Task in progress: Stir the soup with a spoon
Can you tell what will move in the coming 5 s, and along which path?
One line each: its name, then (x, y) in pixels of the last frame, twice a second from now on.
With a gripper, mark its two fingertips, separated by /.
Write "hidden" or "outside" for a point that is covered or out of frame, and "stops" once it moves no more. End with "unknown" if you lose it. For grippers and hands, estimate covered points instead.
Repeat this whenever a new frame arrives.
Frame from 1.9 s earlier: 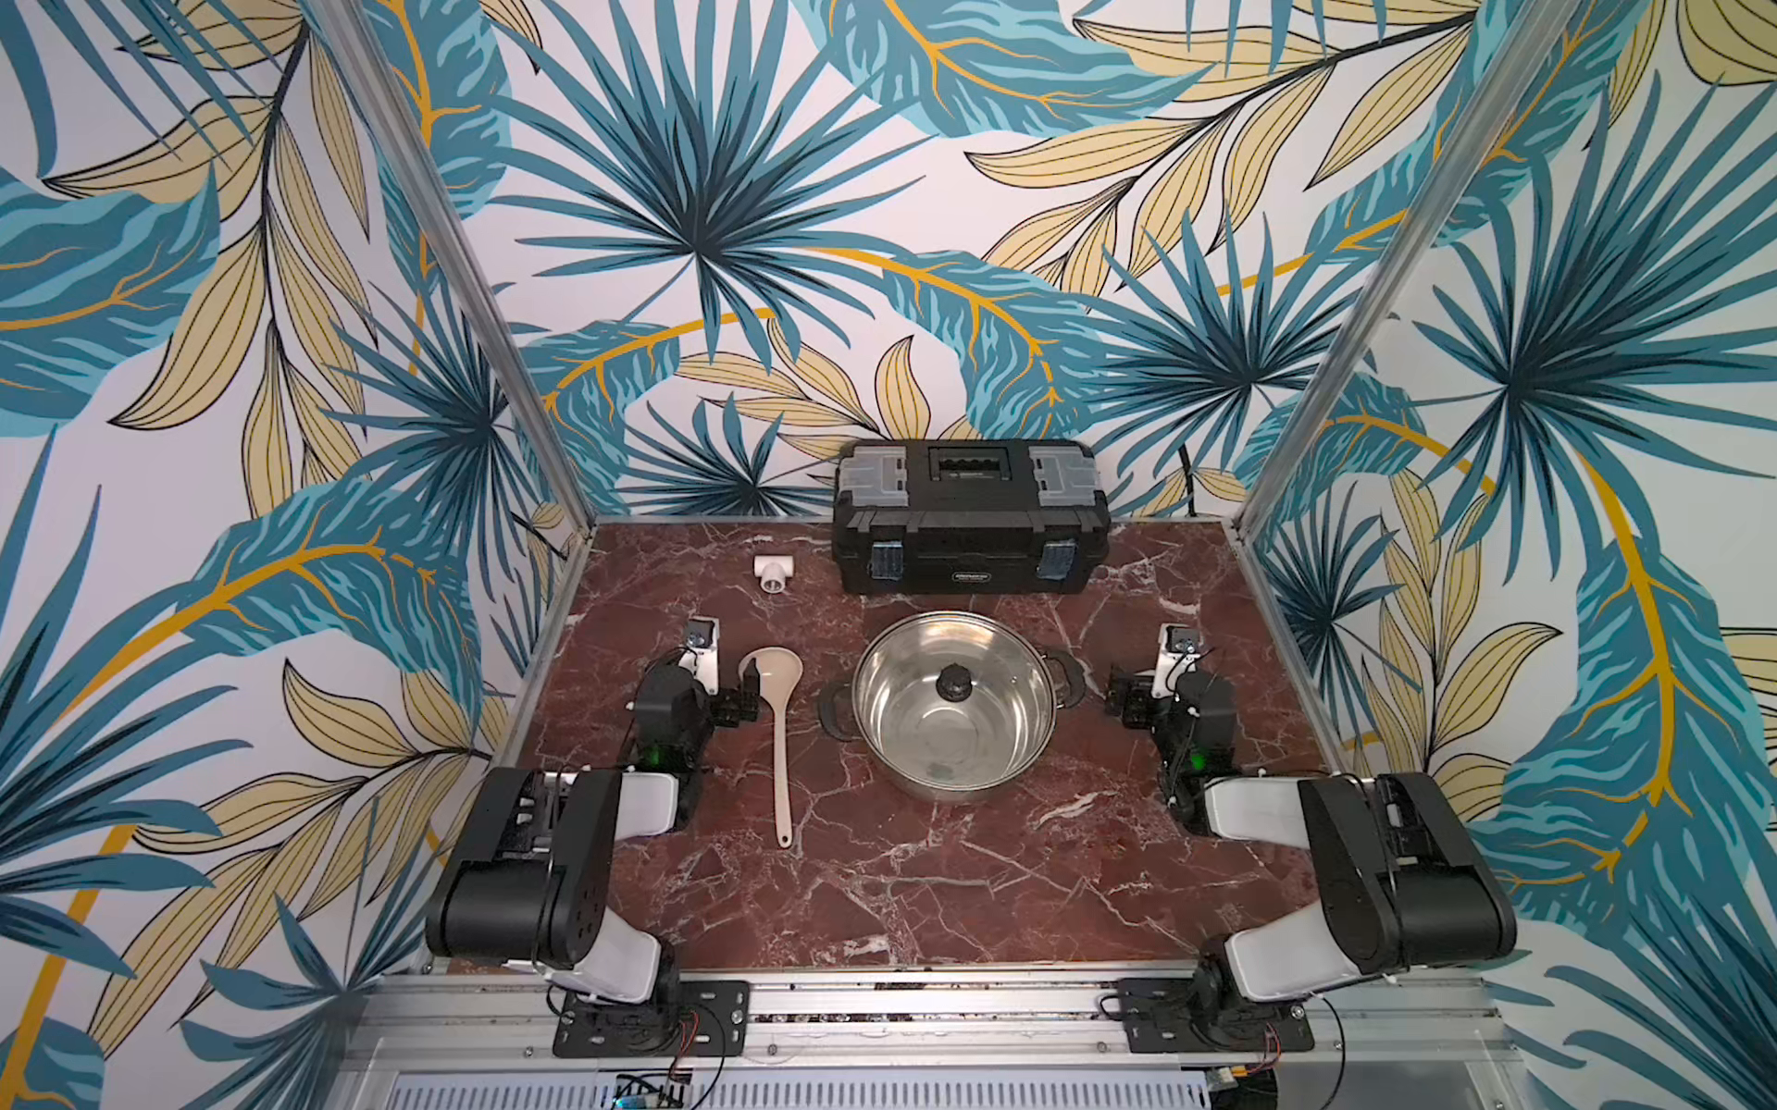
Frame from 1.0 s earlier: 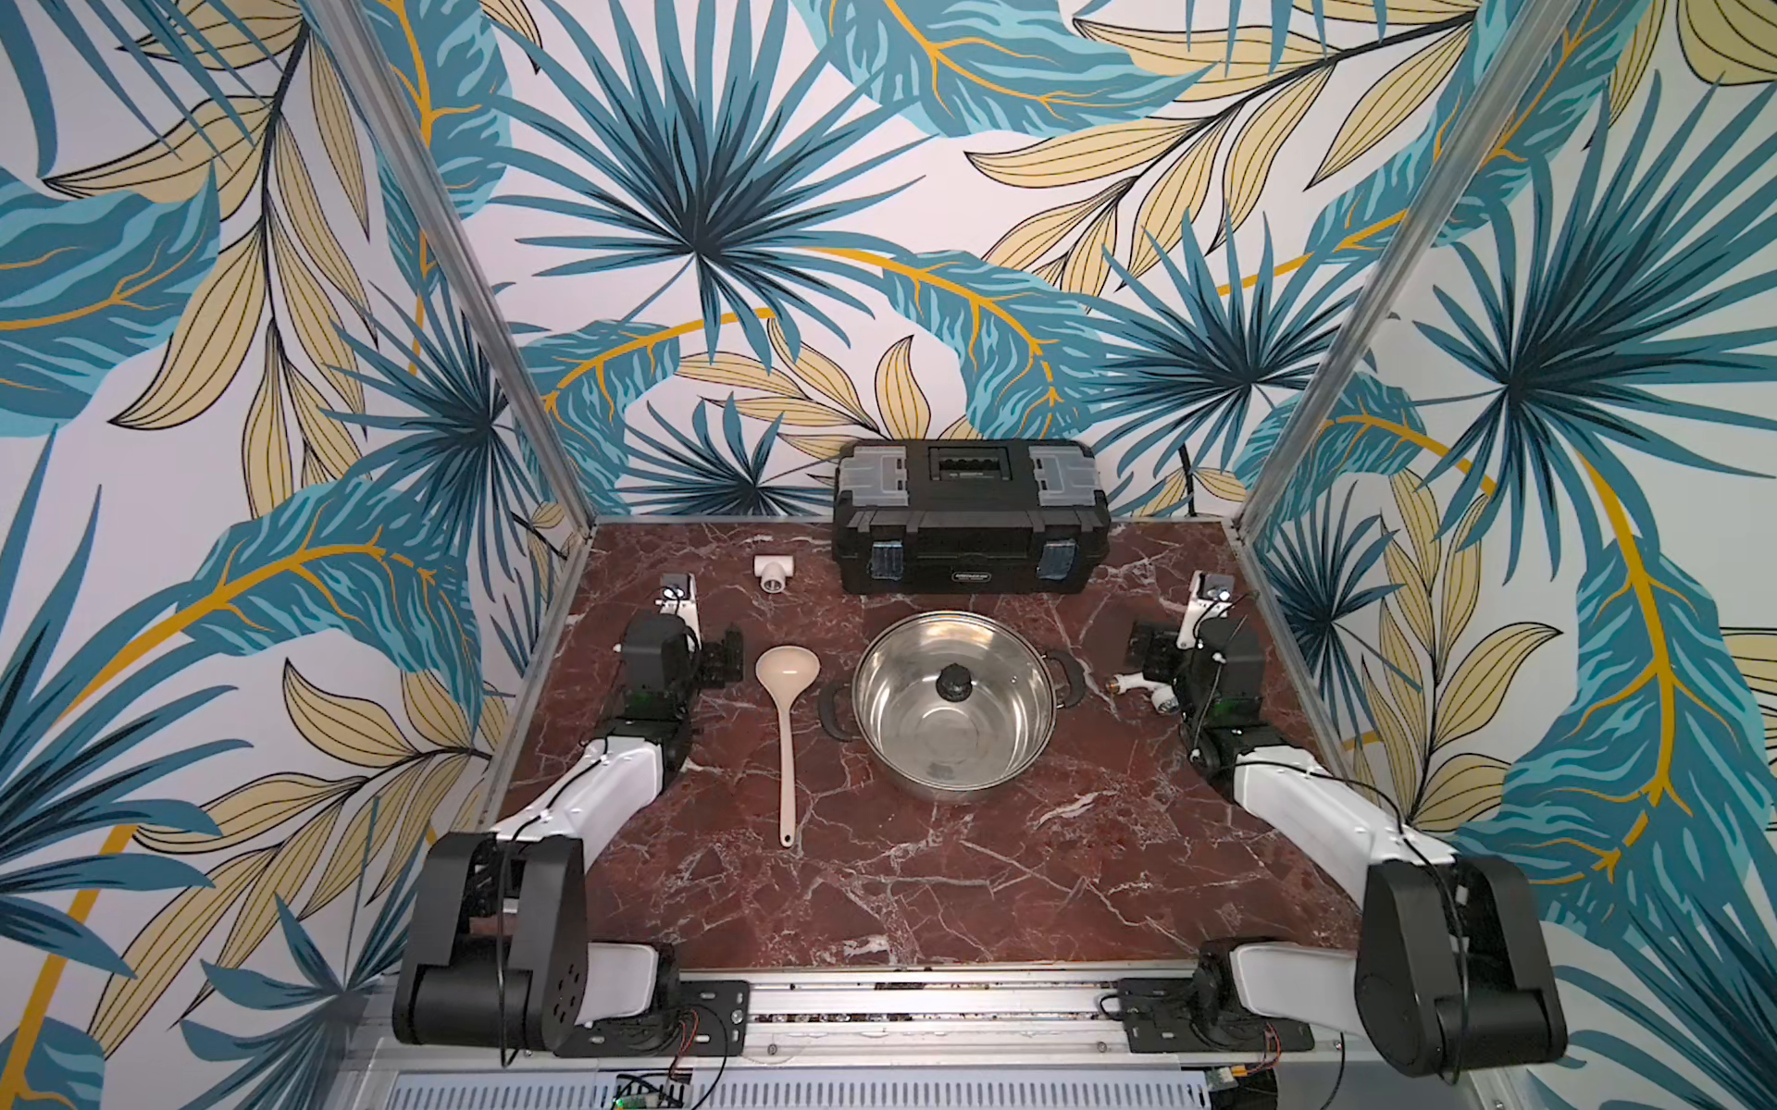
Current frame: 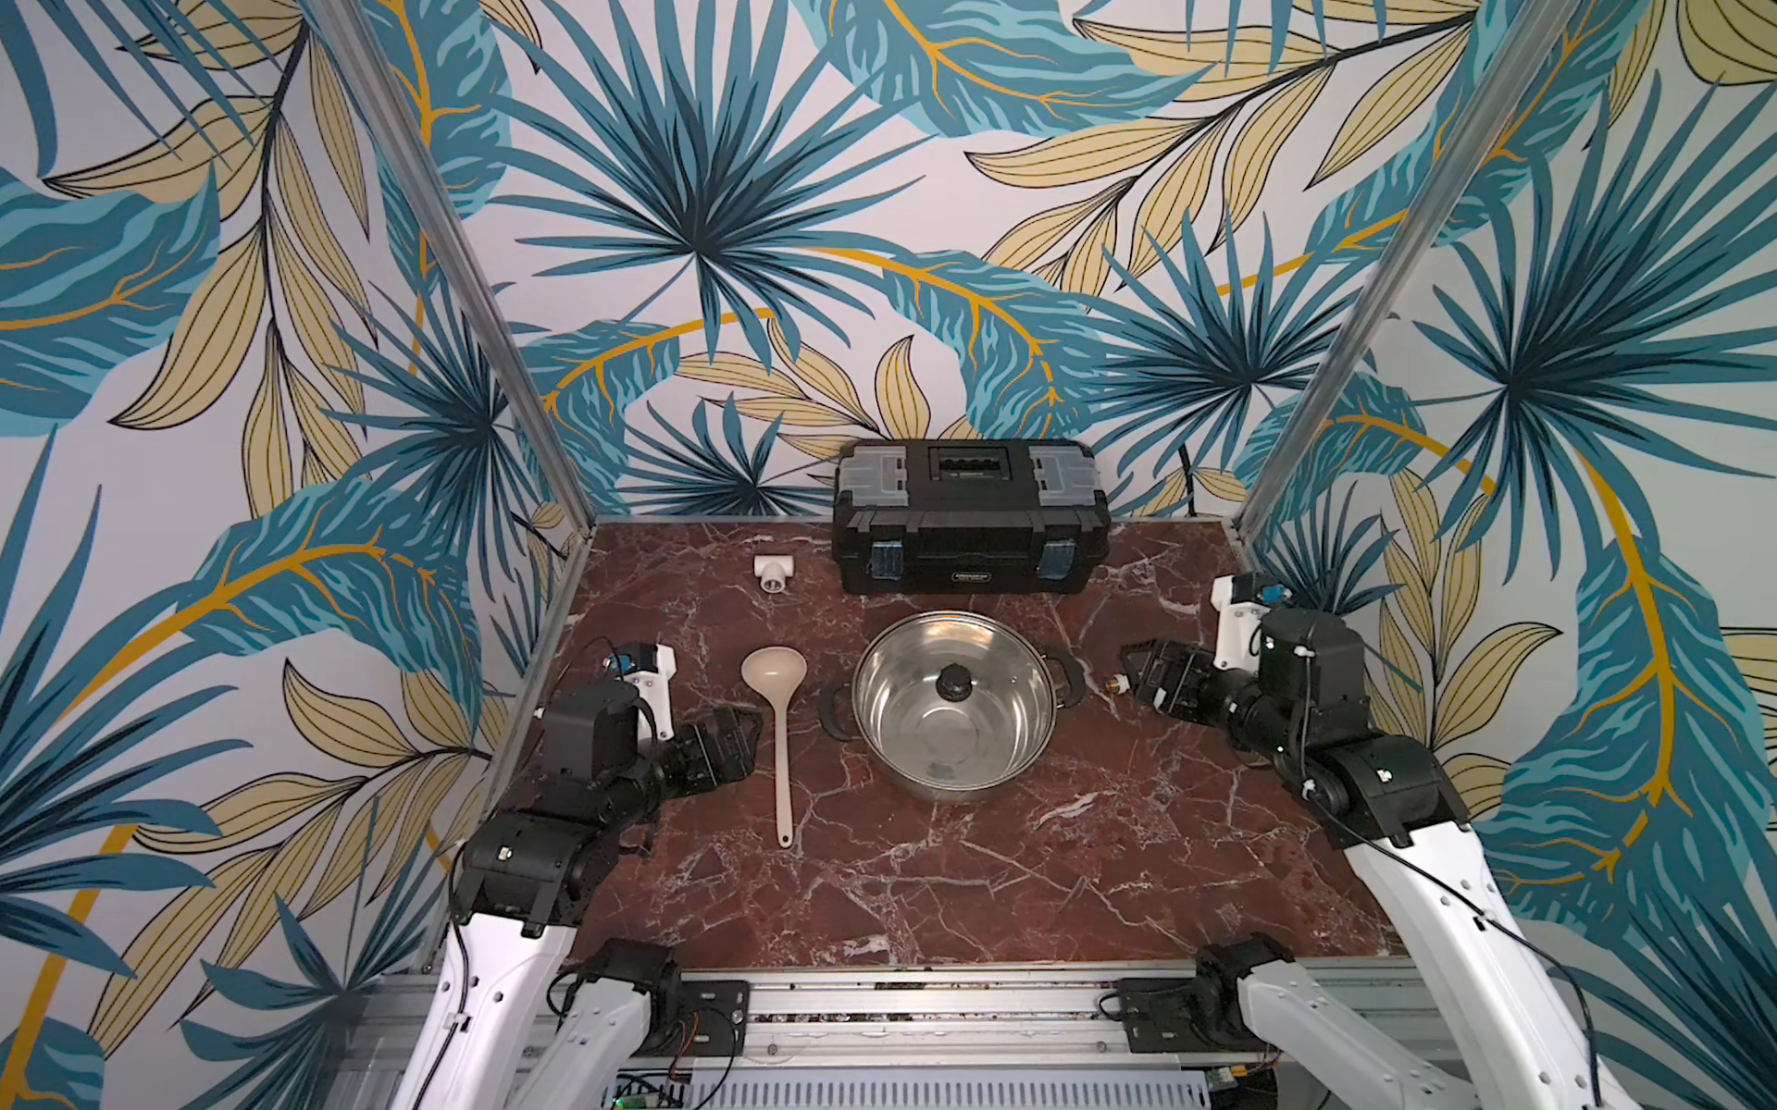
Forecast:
glass pot lid with black knob: (952, 699) (952, 699) (952, 699) (952, 699) (952, 699) (952, 699) (954, 693) (782, 615) (665, 643) (655, 699) (658, 705)
robot's left gripper: (693, 740)/(761, 721) (772, 750)/(844, 752) (903, 670)/(959, 686) (929, 681)/(973, 698) (940, 679)/(976, 692) (941, 682)/(971, 693) (940, 679)/(966, 690) (778, 574)/(809, 574) (624, 643)/(651, 630) (636, 691)/(660, 679) (625, 700)/(677, 672)
robot's right gripper: (1123, 649)/(1184, 664) (1015, 651)/(1076, 649) (1086, 650)/(1155, 653) (1100, 664)/(1169, 667) (1099, 668)/(1168, 672) (1102, 675)/(1171, 679) (1104, 677)/(1173, 681) (1086, 674)/(1154, 678) (1063, 671)/(1126, 675) stops

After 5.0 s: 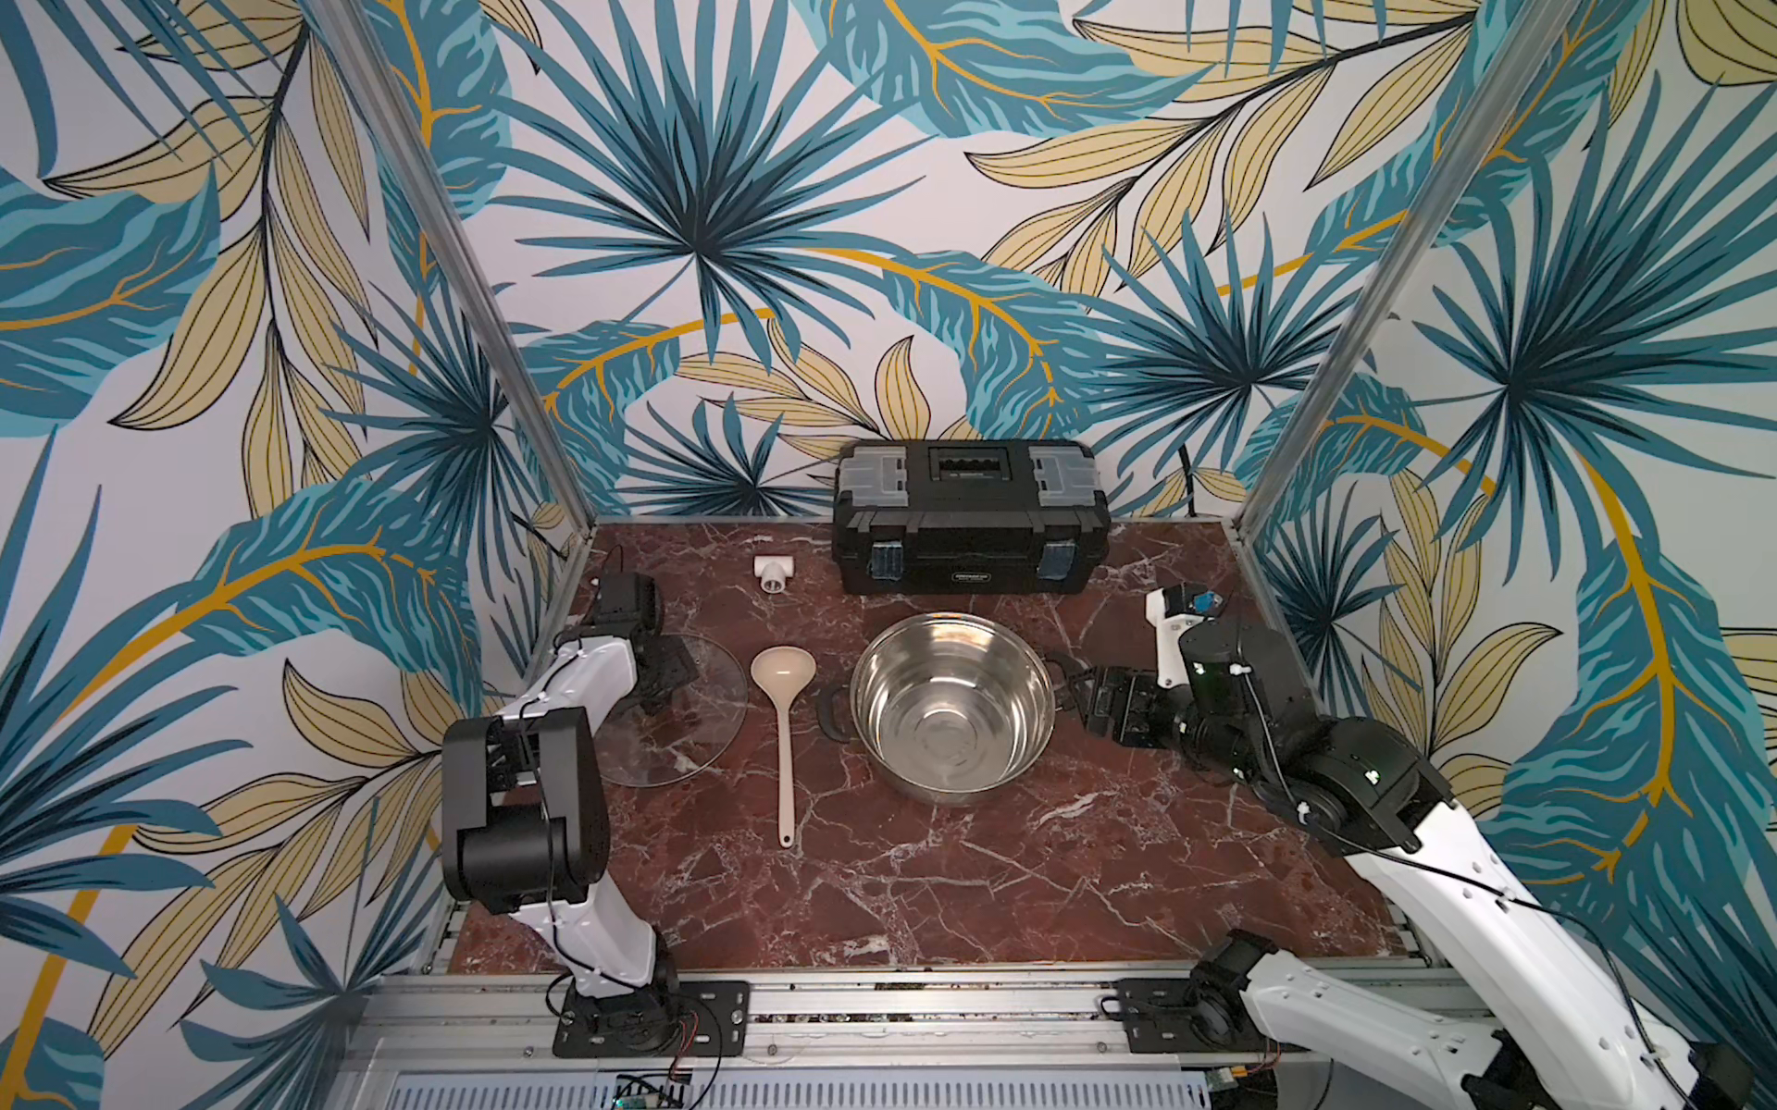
beige ladle spoon: (780, 730) (780, 730) (782, 730) (786, 730) (794, 730) (786, 707) (761, 605) (751, 541) stops
robot's left gripper: (625, 700)/(677, 672) (659, 684)/(705, 656) (762, 769)/(794, 755) (770, 779)/(799, 768) (791, 749)/(802, 745) (782, 743)/(787, 741) (768, 626)/(772, 623) (774, 558)/(774, 553) (773, 543)/(771, 538) (773, 548)/(771, 544) (773, 562)/(772, 557)
robot's right gripper: (1071, 679)/(1136, 684) (1072, 682)/(1138, 688) (1062, 685)/(1126, 690) (1065, 686)/(1129, 692) (1064, 687)/(1128, 692) (1062, 687)/(1126, 693) (961, 661)/(1010, 663) (865, 642)/(891, 639) (825, 641)/(844, 645) (811, 639)/(821, 645) (809, 642)/(817, 646)

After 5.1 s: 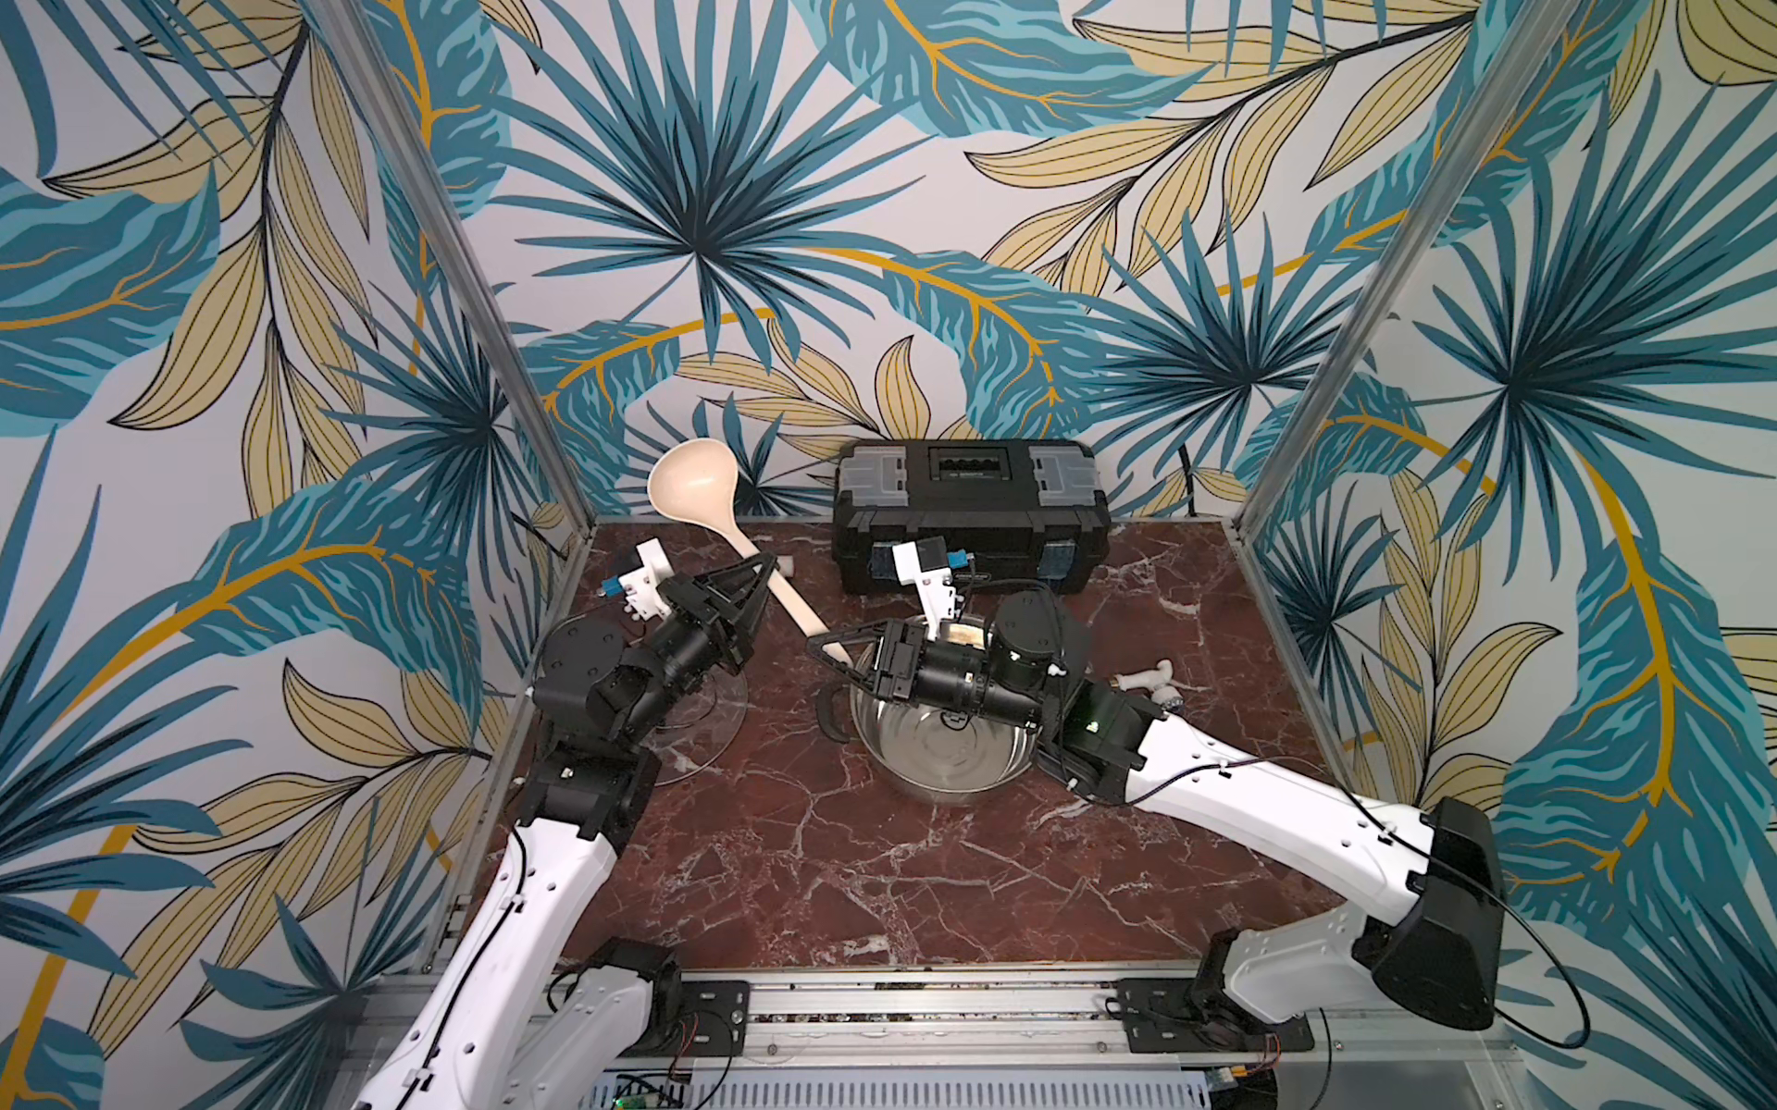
beige ladle spoon: (747, 547) (743, 559) (786, 533) (904, 565) (987, 634) (975, 678) (956, 703) (960, 720) (993, 716) (978, 690) (938, 714)
robot's left gripper: (773, 563)/(771, 558) (771, 575)/(769, 570) (773, 623)/(758, 569) (704, 628)/(745, 589) (748, 651)/(824, 659) (791, 693)/(863, 722) (784, 687)/(859, 707) (799, 682)/(872, 704) (843, 704)/(904, 745) (853, 714)/(910, 758) (849, 722)/(907, 764)
robot's right gripper: (809, 642)/(816, 646) (811, 649)/(814, 651) (825, 636)/(827, 636) (981, 625)/(984, 624) (1054, 711)/(1056, 709) (1017, 721)/(1020, 719) (989, 743)/(991, 741) (1027, 789)/(1029, 787) (1059, 775)/(1062, 773) (1019, 738)/(1022, 736) (992, 763)/(995, 762)

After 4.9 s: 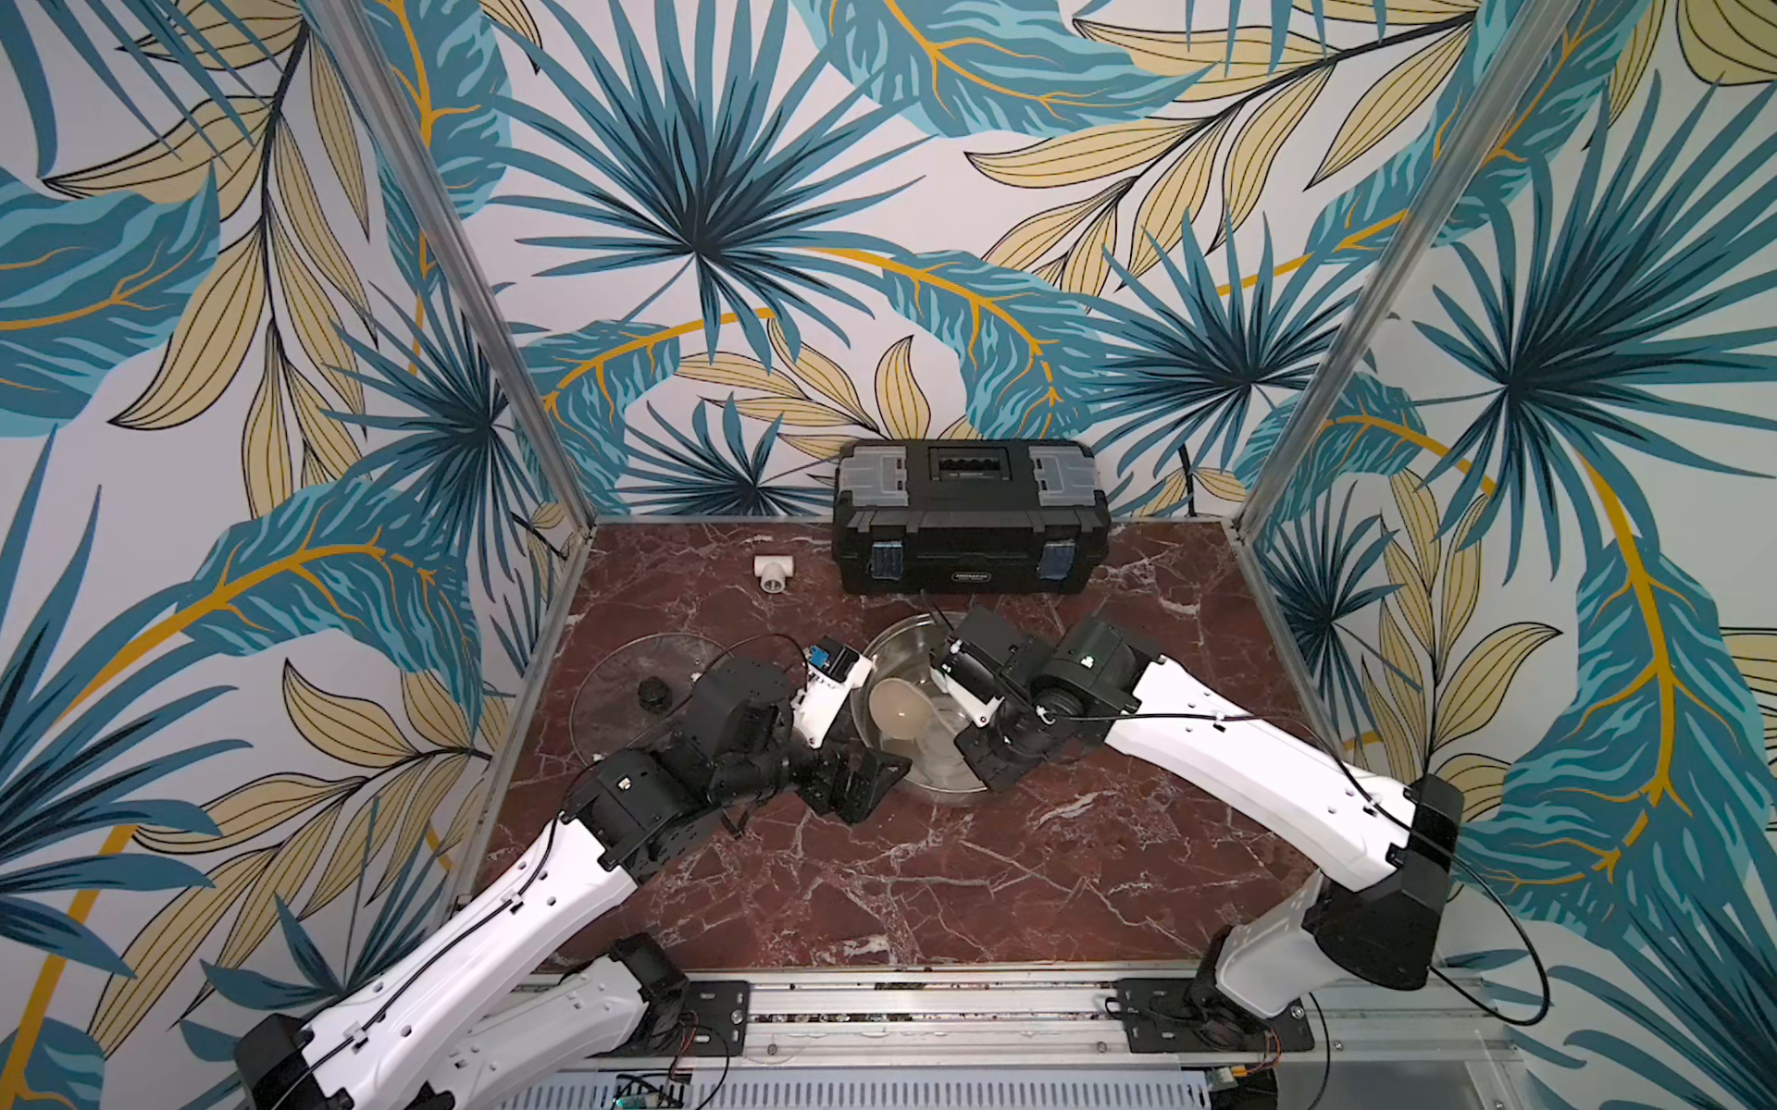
beige ladle spoon: (930, 710) (989, 735) (994, 695) (943, 693) (980, 733) (994, 710) (952, 714) (944, 724) (962, 724) (953, 699) (938, 714)
robot's right gripper: (987, 759)/(990, 757) (1051, 794)/(1053, 792) (1062, 756)/(1064, 755) (989, 737)/(992, 735) (1009, 781)/(1011, 779) (1044, 760)/(1047, 758) (1004, 740)/(1007, 738) (986, 773)/(988, 771) (1047, 773)/(1050, 771) (1016, 733)/(1019, 732) (984, 761)/(986, 759)

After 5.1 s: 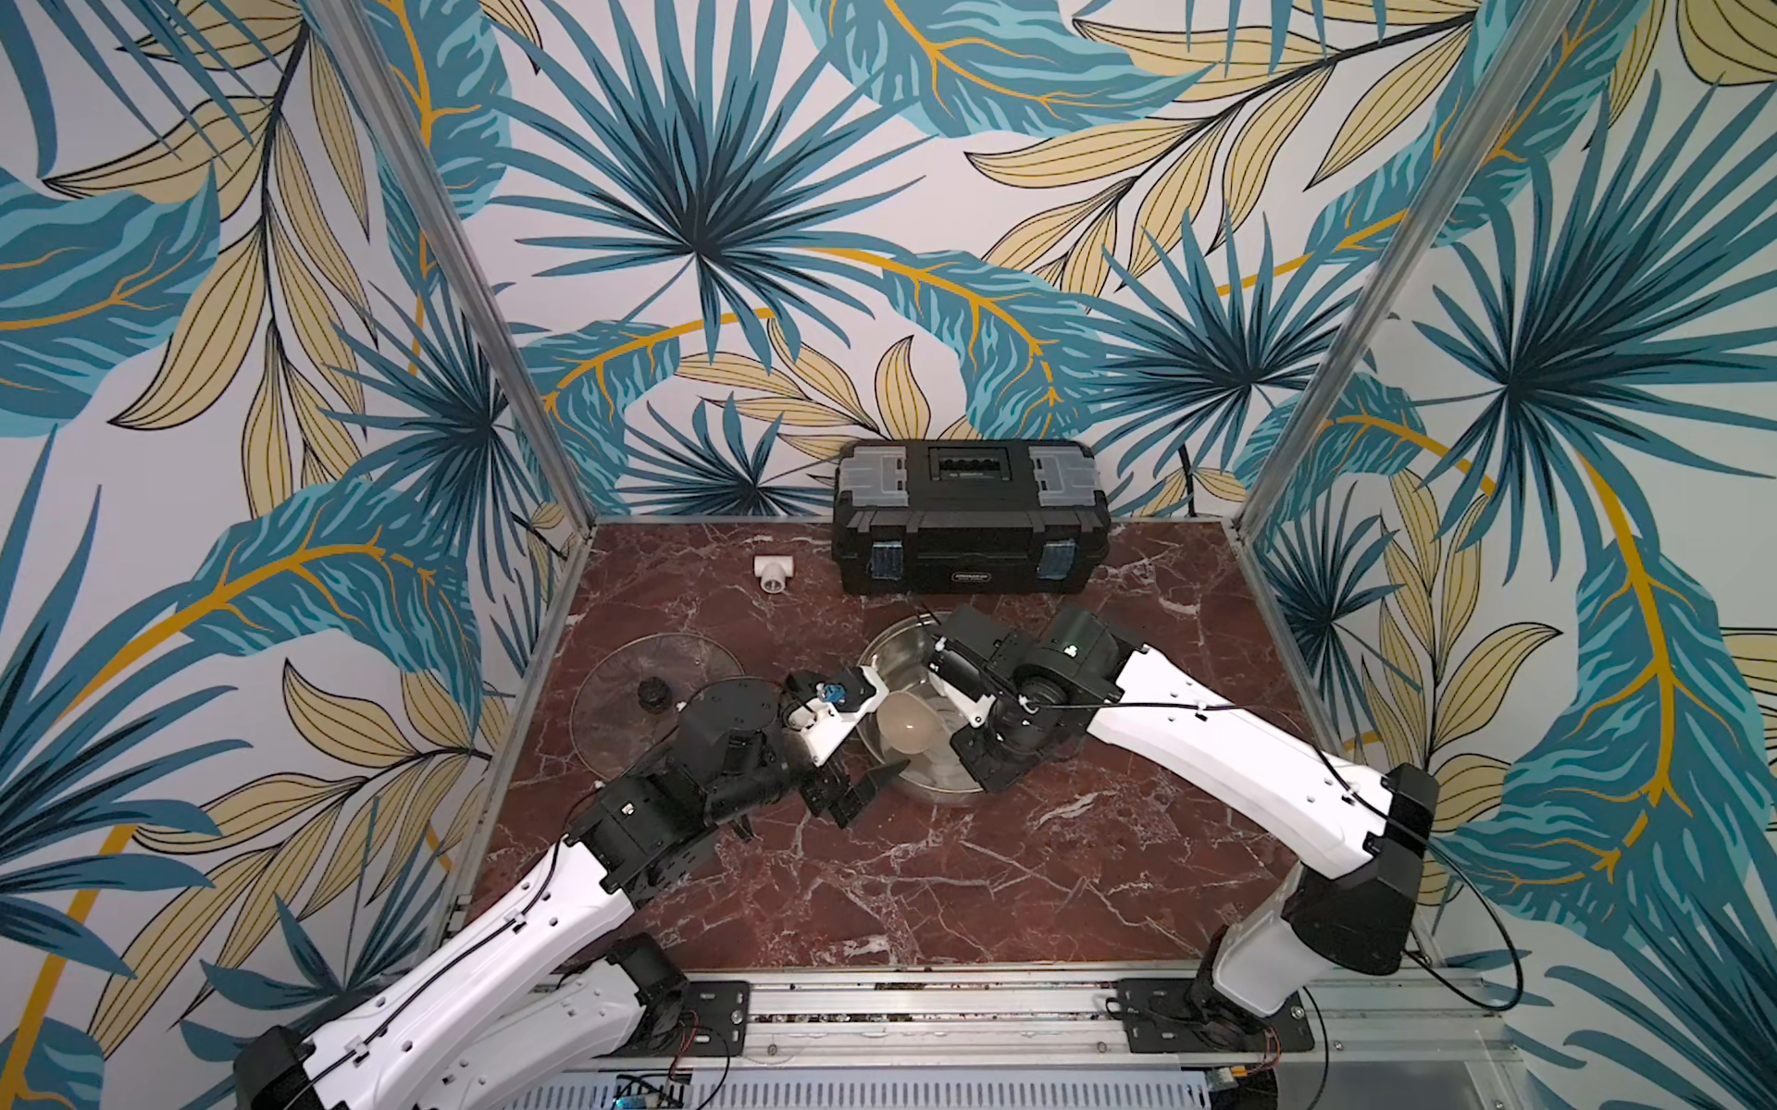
beige ladle spoon: (936, 719) (994, 721) (981, 686) (946, 711) (970, 731) (1002, 699) (949, 699) (964, 719) (989, 705) (954, 689) (971, 712)
robot's right gripper: (989, 766)/(991, 764) (1051, 780)/(1054, 778) (1050, 738)/(1053, 736) (994, 755)/(996, 753) (1030, 788)/(1033, 786) (1057, 761)/(1060, 759) (988, 733)/(990, 732) (1010, 778)/(1012, 776) (1066, 762)/(1069, 761) (996, 735)/(999, 734) (1012, 775)/(1014, 773)

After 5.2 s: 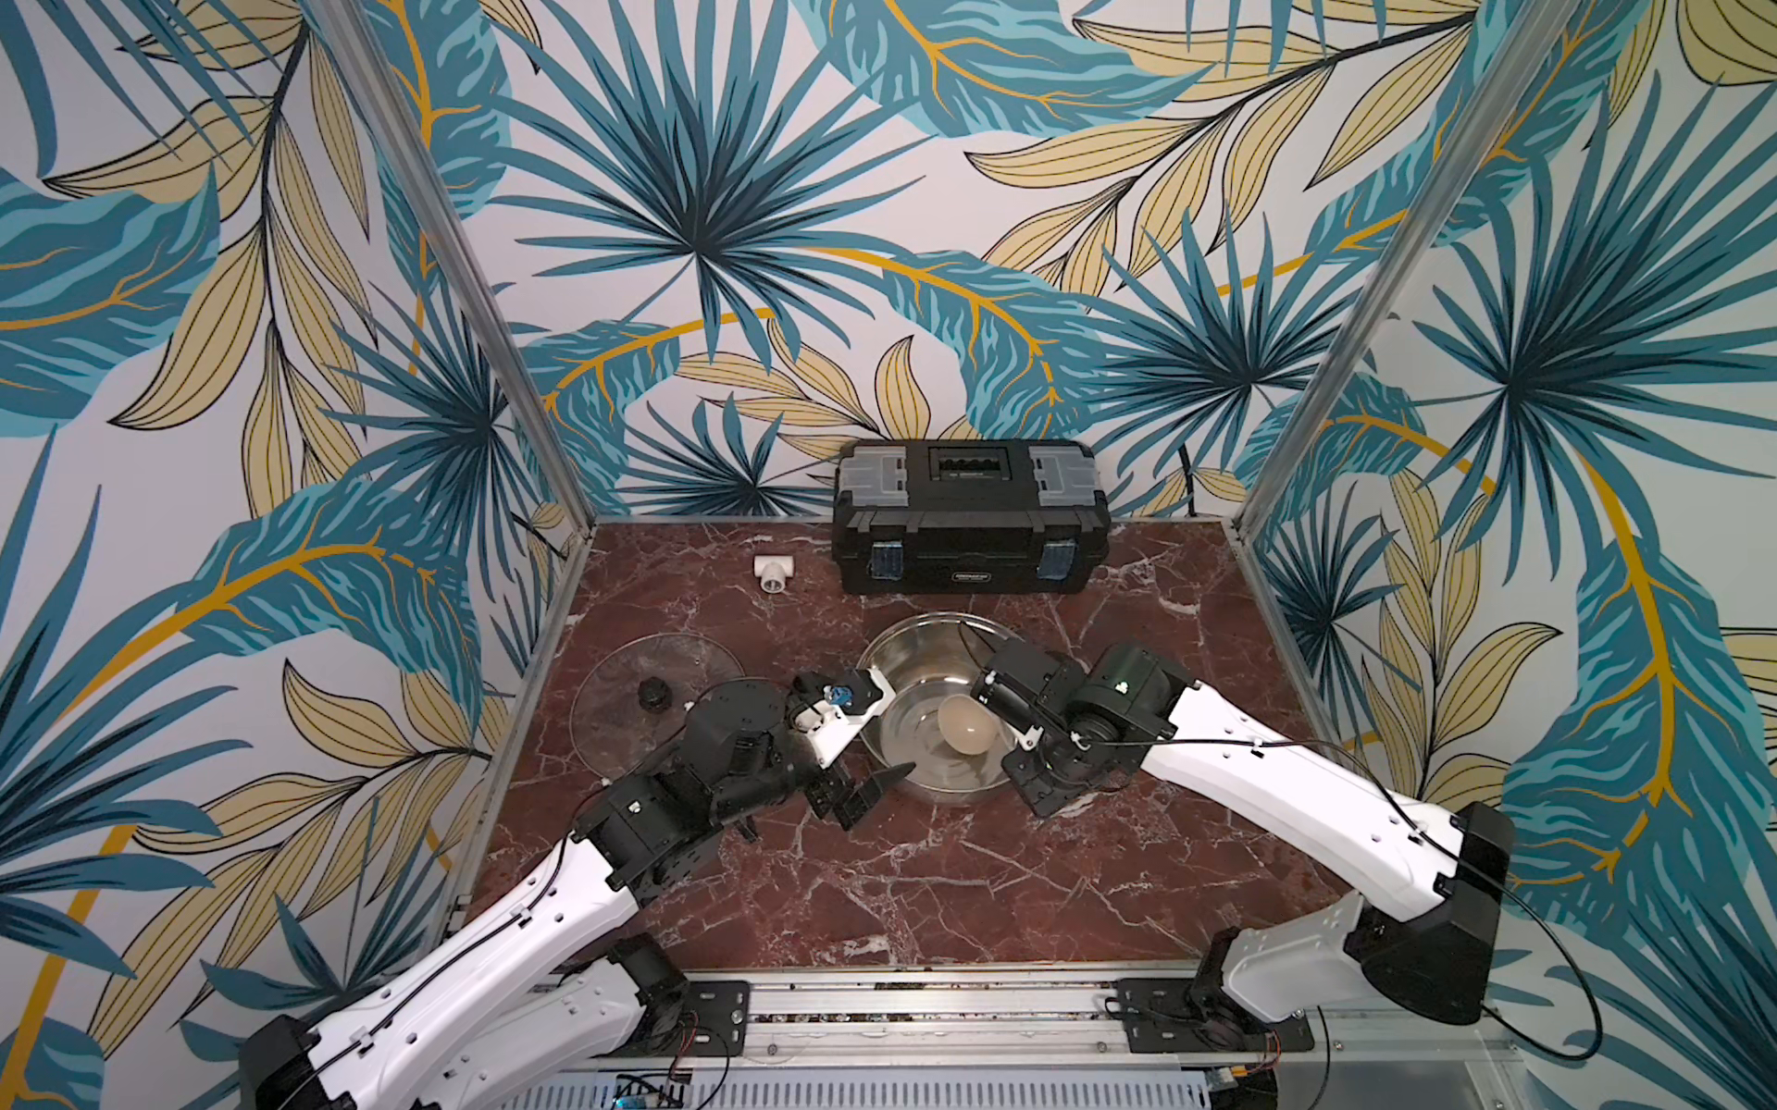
beige ladle spoon: (989, 724) (980, 685) (940, 699) (983, 725) (998, 700) (961, 685) (971, 707) (1009, 713) (968, 697) (959, 718) (1002, 730)
robot's left gripper: (864, 695)/(911, 766) (866, 688)/(916, 757) (867, 685)/(918, 751) (862, 683)/(917, 744) stops
robot's right gripper: (1042, 780)/(1045, 779) (1026, 738)/(1029, 736) (967, 748)/(969, 746) (1022, 781)/(1024, 779) (1061, 754)/(1064, 753) (1005, 731)/(1008, 730) (1015, 770)/(1017, 768) (1075, 768)/(1077, 766) (1007, 733)/(1009, 731) (1003, 782)/(1005, 781) (1073, 765)/(1075, 763)

